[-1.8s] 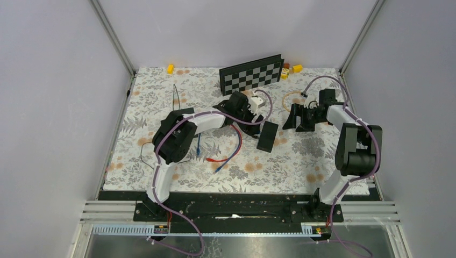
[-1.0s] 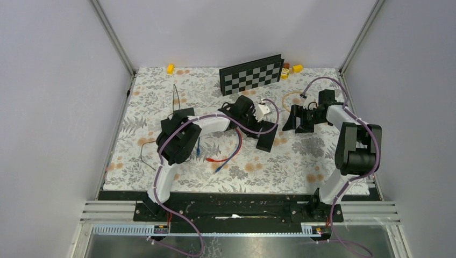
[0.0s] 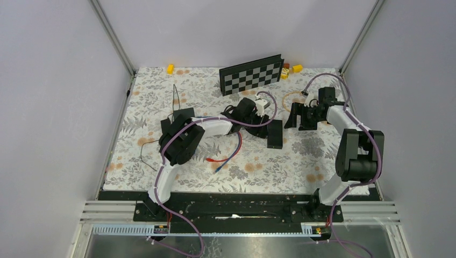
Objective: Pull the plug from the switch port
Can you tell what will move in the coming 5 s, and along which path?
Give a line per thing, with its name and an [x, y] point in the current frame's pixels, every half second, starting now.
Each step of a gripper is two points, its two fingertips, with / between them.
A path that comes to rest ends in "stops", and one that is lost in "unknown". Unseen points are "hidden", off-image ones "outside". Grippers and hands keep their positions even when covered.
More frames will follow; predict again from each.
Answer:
left gripper: [265, 138]/[269, 132] [262, 138]/[268, 132] [259, 133]/[267, 130] [257, 126]/[265, 126] [258, 127]/[267, 127] [260, 128]/[268, 128] [261, 129]/[268, 129] [263, 130]/[268, 130] stops
right gripper: [284, 128]/[299, 130] [284, 129]/[297, 130] [282, 129]/[294, 130] [280, 129]/[290, 131] [281, 131]/[288, 134] stops

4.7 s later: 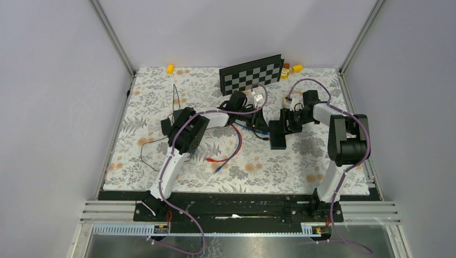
left gripper: [265, 132]/[269, 131] [266, 132]/[270, 131] [266, 133]/[270, 132] [267, 134]/[271, 132] [267, 134]/[271, 132] [266, 133]/[272, 131] [265, 131]/[273, 129] [263, 128]/[273, 126] [265, 122]/[277, 120] [269, 121]/[278, 120] [268, 125]/[275, 124]
right gripper: [281, 130]/[286, 134] [281, 130]/[286, 134] [281, 130]/[286, 134] [280, 130]/[287, 134] [279, 130]/[288, 133] [282, 141]/[291, 145] [285, 153]/[294, 158] [284, 154]/[293, 158] [284, 155]/[293, 159] [284, 155]/[294, 160] [284, 152]/[292, 156]

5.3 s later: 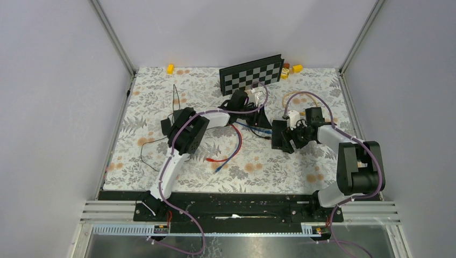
right gripper: [283, 149]/[291, 153] [282, 148]/[291, 152] [281, 146]/[290, 150] [281, 146]/[290, 150] [280, 146]/[289, 150] [277, 142]/[286, 147] [274, 134]/[283, 140] [272, 130]/[280, 137] stops

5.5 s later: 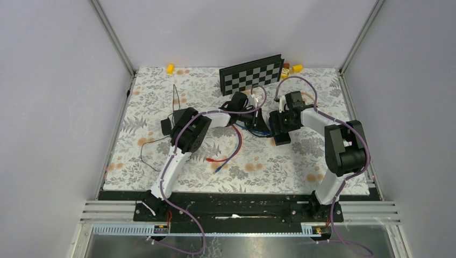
small black network switch: [281, 130] [284, 133] [288, 137] stops
blue ethernet cable: [227, 126] [226, 124] [226, 121] [226, 120] [226, 120] [228, 118] [233, 114] [256, 100] [290, 90] [298, 93] [296, 96]
left gripper: [268, 133]/[270, 131] [266, 123]/[268, 122] [259, 112]/[264, 111] [241, 105]/[250, 104] [223, 100]/[235, 98] [208, 113]/[221, 111] [204, 117]/[217, 115] [201, 119]/[215, 115] [200, 118]/[214, 114] [199, 118]/[213, 113] [206, 118]/[220, 114]
right gripper: [271, 128]/[279, 133] [274, 130]/[283, 135] [276, 129]/[285, 134] [272, 121]/[280, 123] [267, 113]/[275, 112] [260, 118]/[267, 117] [269, 116]/[273, 115] [291, 107]/[294, 107] [317, 104]/[320, 104] [317, 114]/[324, 112] [303, 126]/[316, 123]

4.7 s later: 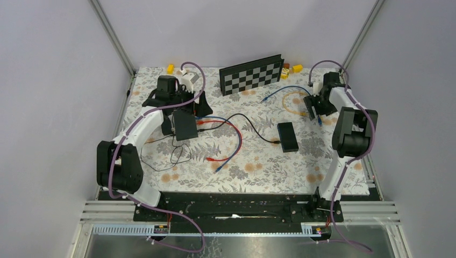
left gripper: [199, 118]/[213, 113] [213, 118]/[226, 115] [234, 116]/[246, 116] [252, 120]/[263, 119] [260, 123]/[271, 124] [264, 126]/[273, 127] [265, 128]/[275, 128] [269, 130]/[277, 131] [271, 132]/[276, 132] stops
right gripper: [311, 120]/[321, 117] [297, 131]/[311, 130] [289, 148]/[299, 151] [282, 146]/[293, 149] [280, 140]/[291, 143] [283, 135]/[293, 138] [287, 131]/[296, 135] [289, 132]/[296, 137] stops

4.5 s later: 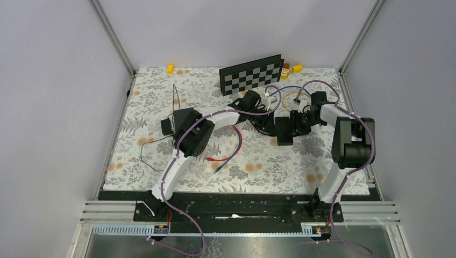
right gripper: [291, 133]/[294, 136] [291, 133]/[294, 136] [291, 133]/[294, 136] [291, 132]/[294, 136] [289, 132]/[295, 136] [287, 133]/[298, 137] [282, 135]/[293, 140] [278, 136]/[288, 141] stops

